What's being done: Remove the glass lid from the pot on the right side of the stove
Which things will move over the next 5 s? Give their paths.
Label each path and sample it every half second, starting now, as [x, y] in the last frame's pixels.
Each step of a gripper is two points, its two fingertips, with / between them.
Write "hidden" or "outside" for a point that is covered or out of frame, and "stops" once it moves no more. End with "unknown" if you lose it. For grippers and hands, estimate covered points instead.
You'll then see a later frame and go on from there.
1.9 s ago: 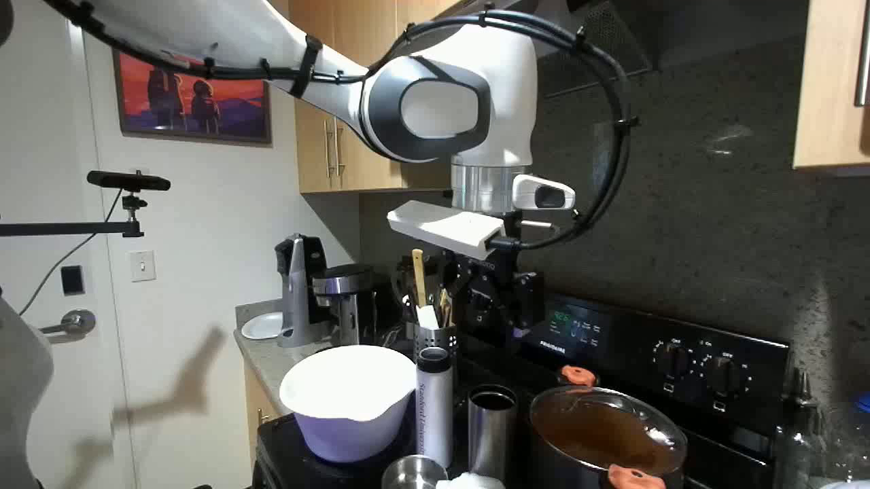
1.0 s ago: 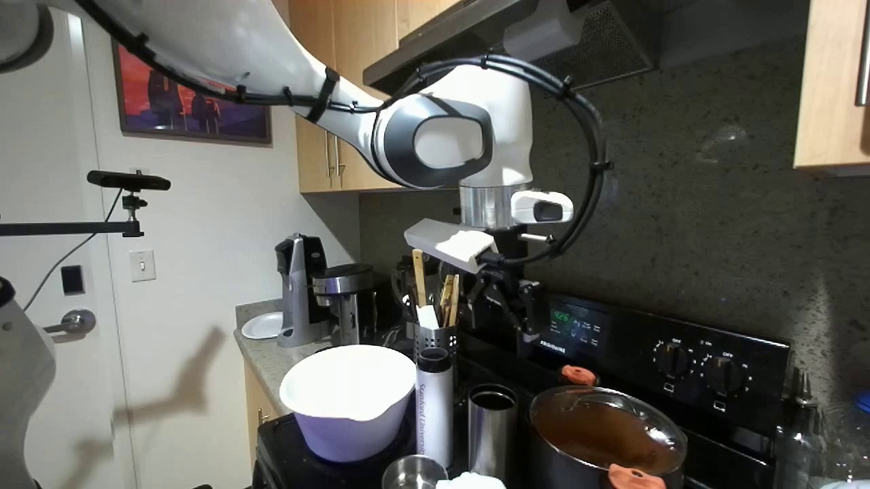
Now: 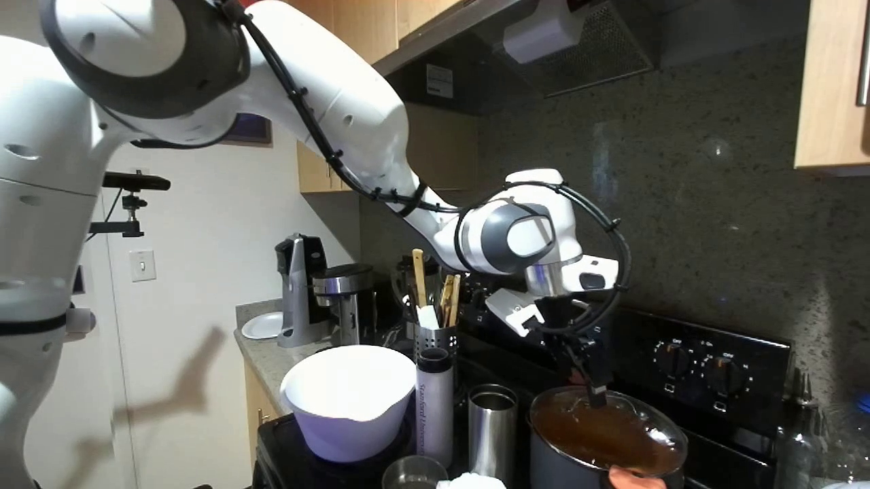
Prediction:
glass pot lid: [608, 429] [608, 429] [610, 432] [612, 429] [614, 406] [584, 352] [530, 320] [493, 336] [483, 343] [475, 330] [485, 326]
gripper: [599, 402]/[567, 376] [619, 420]/[596, 399] [608, 410]/[602, 405] [608, 409]/[603, 404] [614, 378]/[610, 374] [591, 314]/[588, 311] [531, 293]/[527, 291] [490, 313]/[487, 310] [486, 321]/[484, 318] [479, 308]/[477, 306] [485, 302]/[483, 299]

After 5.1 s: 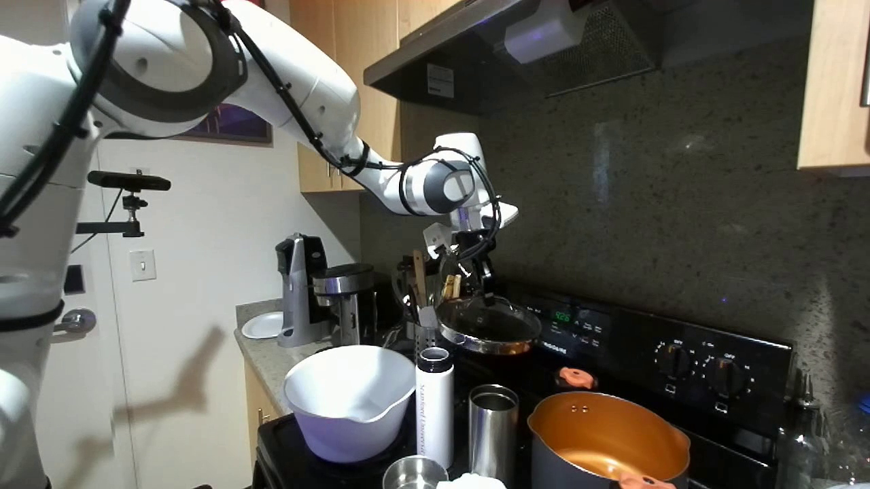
glass pot lid: [488, 325] [502, 340] [511, 360] [516, 367] [511, 369] [499, 369] [491, 372] [488, 377] stops
gripper: [490, 303]/[489, 300] [505, 318]/[504, 315] [513, 338]/[511, 335] [515, 348]/[513, 345] [509, 349]/[507, 345] [493, 350]/[491, 347] [485, 353]/[483, 350] [484, 359]/[482, 356] stops

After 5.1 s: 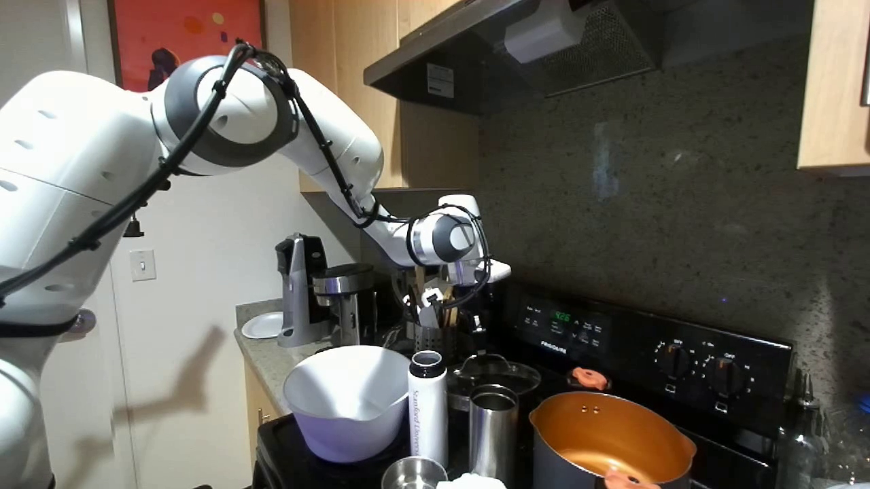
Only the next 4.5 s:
glass pot lid: [487, 383] [500, 388] [509, 395] [515, 402] [505, 419] [502, 430] stops
gray pot with copper interior: [612, 454] [617, 456] [629, 459] [644, 462] stops
gripper: [484, 362]/[483, 360] [485, 362]/[484, 359] [516, 379]/[515, 375] [513, 378]/[512, 375] [500, 395]/[499, 392] [504, 393]/[501, 384] [511, 380]/[505, 362] [520, 363]/[512, 349] [531, 347]/[519, 336] [551, 356]/[531, 345]

